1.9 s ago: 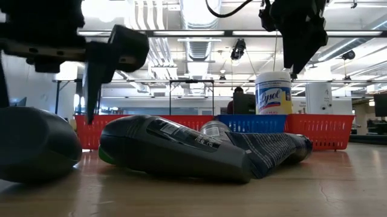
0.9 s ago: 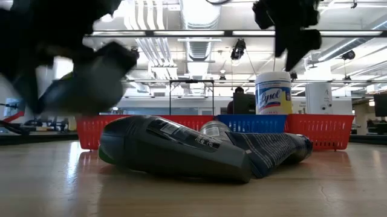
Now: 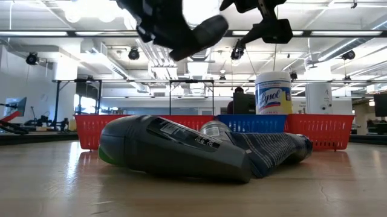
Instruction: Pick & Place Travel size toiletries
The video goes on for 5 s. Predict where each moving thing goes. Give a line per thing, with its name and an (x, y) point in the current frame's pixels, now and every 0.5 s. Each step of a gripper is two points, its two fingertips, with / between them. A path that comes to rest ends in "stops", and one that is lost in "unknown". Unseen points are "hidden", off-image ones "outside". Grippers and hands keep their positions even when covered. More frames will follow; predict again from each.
dark grey bottle: (200, 37) (214, 28) (211, 31) (231, 58) (252, 84) (251, 115) stops
green toiletry container: (124, 152) (124, 152) (124, 152) (124, 152) (124, 152) (124, 152) (124, 152) hidden hidden (125, 88) (113, 99)
robot's left gripper: (191, 52)/(197, 48) (205, 42)/(212, 37) (202, 46)/(209, 42) (199, 49)/(207, 46) (147, 71)/(155, 71) (137, 83)/(136, 79) (147, 94)/(95, 109) (149, 146)/(90, 157) (126, 148)/(97, 150) (132, 74)/(129, 65) (111, 101)/(127, 91)
robot's right gripper: (222, 11)/(240, 44) (212, 9)/(230, 44) (210, 12)/(225, 41) (219, 25)/(229, 43) (253, 75)/(263, 79) (250, 101)/(265, 101) (259, 78)/(271, 82) (266, 71)/(276, 78) stops

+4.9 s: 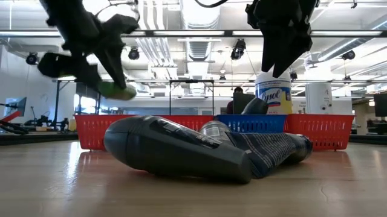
green toiletry container: (114, 90) (112, 137) stops
navy tube with white text: (270, 152) (270, 152) (270, 152) (270, 152) (270, 152) (273, 151) (247, 82) (211, 10) (203, 5) (196, 1) (194, 0)
robot's left gripper: (111, 93)/(125, 85) (124, 89)/(144, 74) (120, 83)/(109, 71) (119, 84)/(106, 74) (118, 84)/(101, 73) (118, 84)/(101, 73) (122, 81)/(104, 71) (170, 30)/(174, 19) (179, 21)/outside (187, 12)/outside (193, 12)/outside
robot's right gripper: (265, 72)/(275, 77) (275, 63)/(279, 73) (340, 49)/(291, 62) (376, 91)/(305, 98) (315, 142)/(272, 132) (304, 170)/(267, 158) (251, 66)/(247, 68) (201, 4)/(203, 8) outside outside outside

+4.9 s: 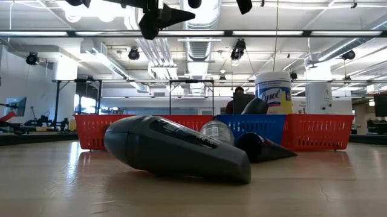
navy tube with white text: (195, 0) (193, 0) (188, 19) (183, 39) (193, 87) hidden hidden hidden hidden hidden hidden
robot's left gripper: (192, 14)/outside (195, 7)/outside (196, 5)/outside (182, 51)/(187, 42) (183, 106)/(190, 96) (183, 108)/(197, 90) (158, 84)/(153, 62) (143, 78)/(116, 62) (159, 97)/(121, 84) (160, 98)/(129, 82) (105, 49)/(91, 19)
robot's right gripper: outside outside outside outside/(215, 1) outside/(231, 6) outside/(233, 11) (233, 8)/(248, 28) (264, 17)/(282, 44) (319, 28)/(314, 55) (374, 30)/(320, 55) (324, 118)/(268, 111)

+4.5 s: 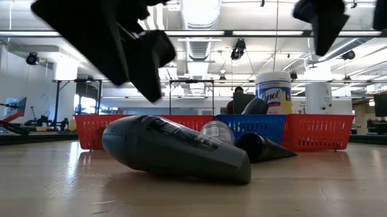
black DSC tube: (262, 148) (262, 148) (260, 141) (252, 103) (243, 65) (235, 34) (227, 28) (218, 29) (210, 33) hidden hidden
robot's left gripper: (160, 98)/(129, 82) (105, 49)/(91, 19) (92, 40)/(83, 13) (95, 39)/(82, 15) (105, 15)/outside (154, 11)/outside (198, 14)/(195, 1) (200, 14)/outside (187, 28)/(186, 21) (166, 56)/(170, 59) (174, 101)/(181, 104)
robot's right gripper: (374, 30)/(320, 55) (324, 118)/(268, 111) (297, 163)/(251, 153) (292, 155)/(265, 149) (285, 124)/(279, 125) (244, 32)/(241, 37) (234, 26)/(232, 31) (227, 21)/(225, 27) (222, 12)/(218, 27) outside/(233, 9) (237, 6)/(246, 19)

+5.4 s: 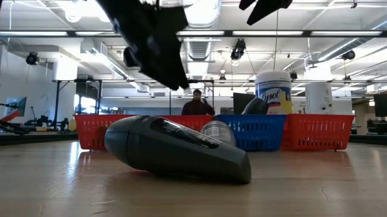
dark grey bottle with black label: (177, 149) (177, 149) (177, 149) (177, 149) (178, 149) (173, 70) hidden hidden hidden hidden (241, 46)
robot's left gripper: (176, 88)/(186, 87) (175, 57)/(151, 50) (190, 93)/(156, 81) (180, 134)/(142, 142) (177, 149)/(143, 157) (166, 94)/(151, 90) (180, 1)/outside outside outside outside (182, 8)/outside
robot's right gripper: (242, 10)/(249, 24) (267, 24)/(265, 41) (282, 12)/(276, 37) (287, 13)/(283, 38) (288, 15)/(284, 41) (294, 2)/(290, 35) outside outside outside/(208, 2) outside (224, 15)/(230, 29)

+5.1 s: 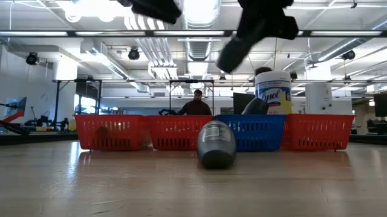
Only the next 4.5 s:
dark grey bottle with black label: (241, 46) (239, 79) (235, 101) (239, 114) (241, 115) (243, 117) stops
robot's left gripper: (175, 18)/(181, 11) (143, 46)/(147, 40) (122, 66)/(120, 62) (115, 65)/(114, 58) (130, 63)/(123, 49) (166, 84)/(180, 61) (183, 113)/(222, 105) (196, 142)/(242, 136) (195, 148)/(239, 144) (192, 158)/(246, 151)
robot's right gripper: (237, 33)/(244, 44) (237, 75)/(245, 77) (233, 92)/(241, 91) (229, 99)/(244, 98) (230, 79)/(249, 82) (307, 52)/(317, 54) (344, 39)/(347, 48) (350, 49)/(354, 57) stops

